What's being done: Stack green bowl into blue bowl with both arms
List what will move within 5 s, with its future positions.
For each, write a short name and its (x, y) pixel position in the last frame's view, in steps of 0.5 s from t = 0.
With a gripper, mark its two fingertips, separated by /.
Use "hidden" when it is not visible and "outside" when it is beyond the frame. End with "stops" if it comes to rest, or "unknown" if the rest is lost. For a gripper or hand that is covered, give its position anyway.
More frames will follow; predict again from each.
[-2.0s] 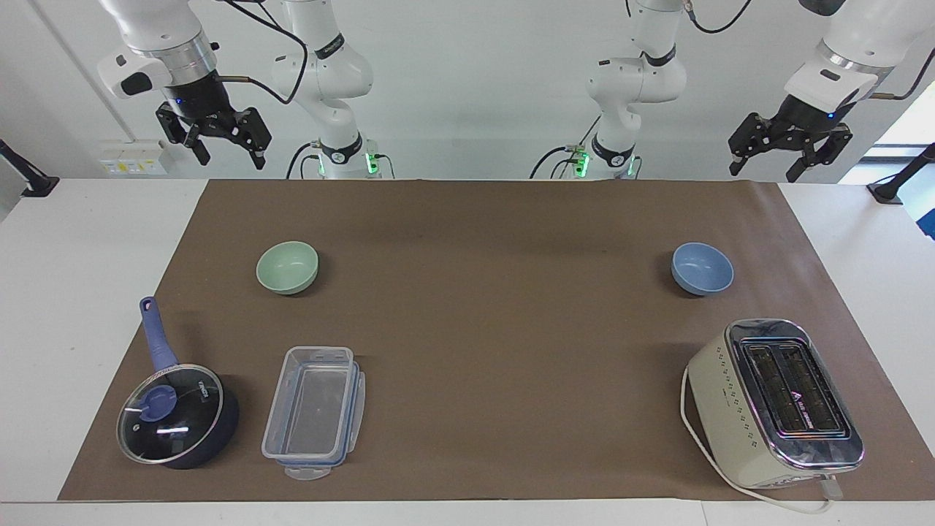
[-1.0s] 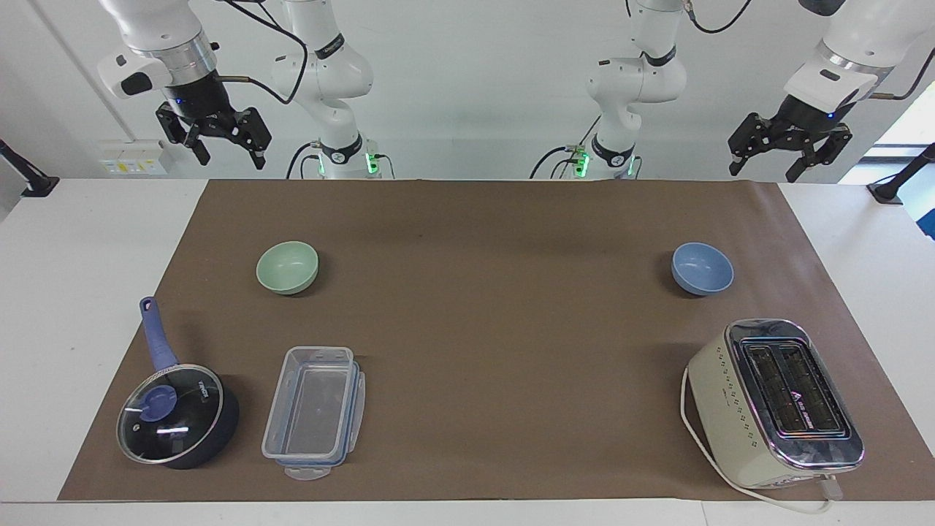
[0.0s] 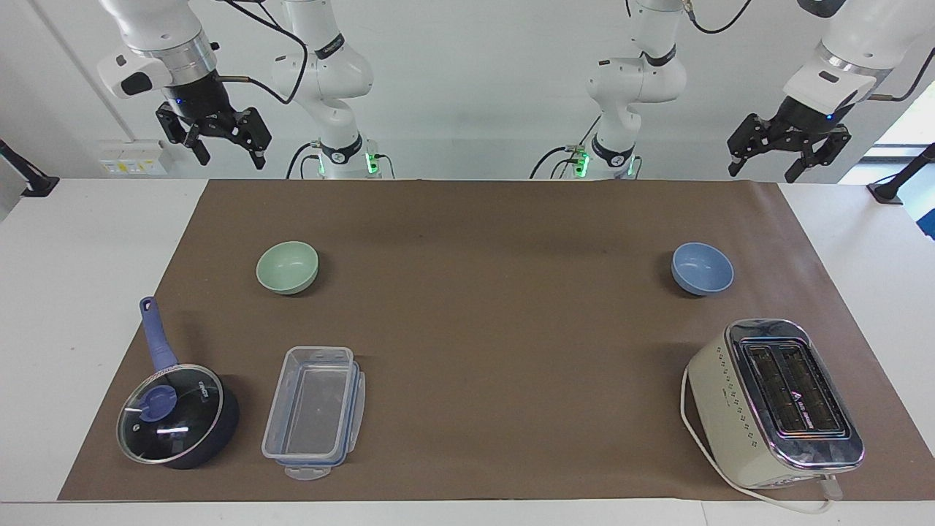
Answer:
robot's left gripper: (740, 180)/(790, 184) (747, 213)/(792, 216) (744, 233)/(785, 236) (734, 246)/(772, 250) (726, 258)/(760, 262) (716, 268)/(749, 273) (715, 274)/(737, 277) (723, 278)/(725, 278) (725, 278)/(727, 279) (732, 273)/(733, 273) (721, 263)/(723, 264)

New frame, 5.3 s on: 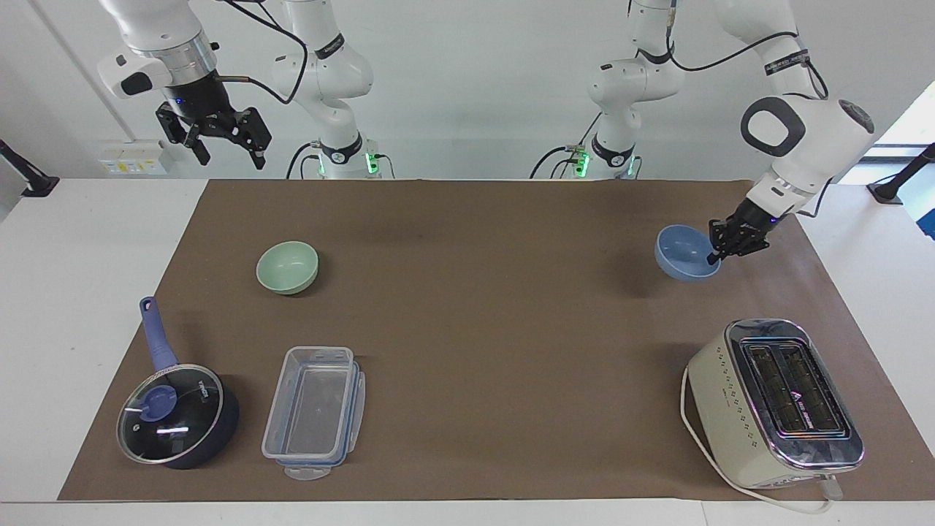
blue bowl: (687, 253) (609, 259) (583, 257) (510, 264) (505, 271) (500, 278) stops
robot's left gripper: (695, 264)/(696, 265) (635, 266)/(637, 266) (569, 262)/(571, 262) (528, 272)/(530, 272) (525, 275)/(527, 275) (521, 281)/(529, 281) (511, 274)/(549, 274) (576, 258)/(618, 260) (671, 225)/(722, 229) (739, 188)/(796, 193) (739, 172)/(795, 178)
robot's right gripper: (208, 161)/(259, 166) (208, 161)/(259, 166) (208, 161)/(259, 166) (208, 161)/(259, 166) (208, 161)/(259, 166) (197, 164)/(249, 167) (206, 198)/(257, 199) (220, 263)/(266, 260) (238, 278)/(278, 271) (245, 277)/(276, 271) (259, 274)/(261, 274)

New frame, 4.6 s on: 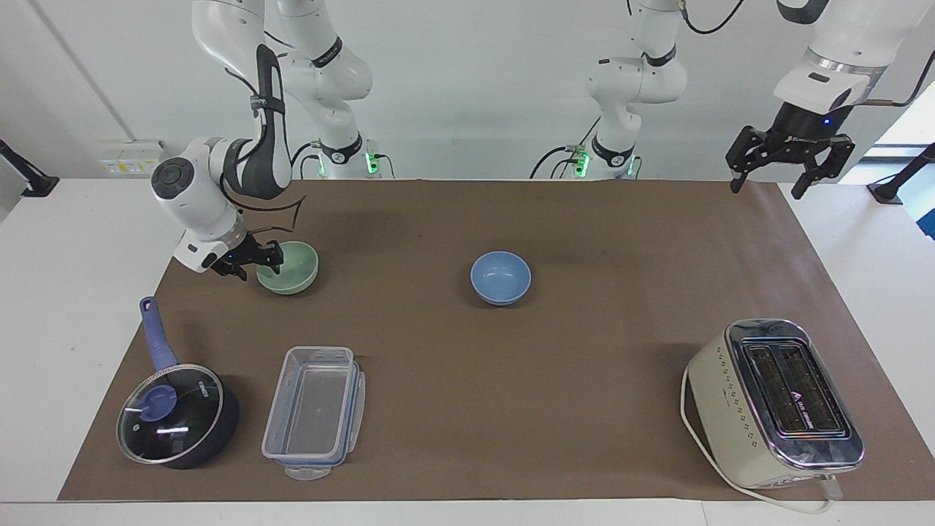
green bowl: (288, 267) (288, 267) (289, 267) (320, 254) (394, 251) (463, 251) (499, 267) stops
robot's left gripper: (743, 182)/(801, 187) (736, 172)/(792, 178) (731, 164)/(786, 171) stops
robot's right gripper: (250, 277)/(272, 273) (259, 274)/(261, 274) (255, 268)/(257, 268) (286, 261)/(288, 261) (371, 254)/(372, 254) (443, 254)/(445, 254) (480, 274)/(481, 274) (474, 274)/(476, 275) stops

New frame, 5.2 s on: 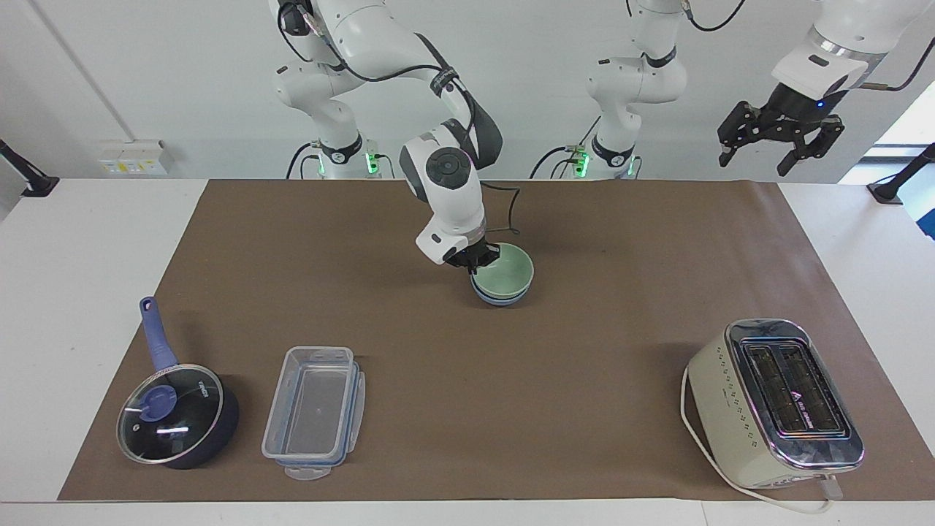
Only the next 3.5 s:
robot's right gripper: (471, 271)/(473, 271) (465, 273)/(479, 272) (451, 270)/(490, 268) (378, 277)/(422, 278) (299, 238)/(347, 244) (253, 186)/(302, 192) (219, 171)/(270, 175) (213, 170)/(266, 173)

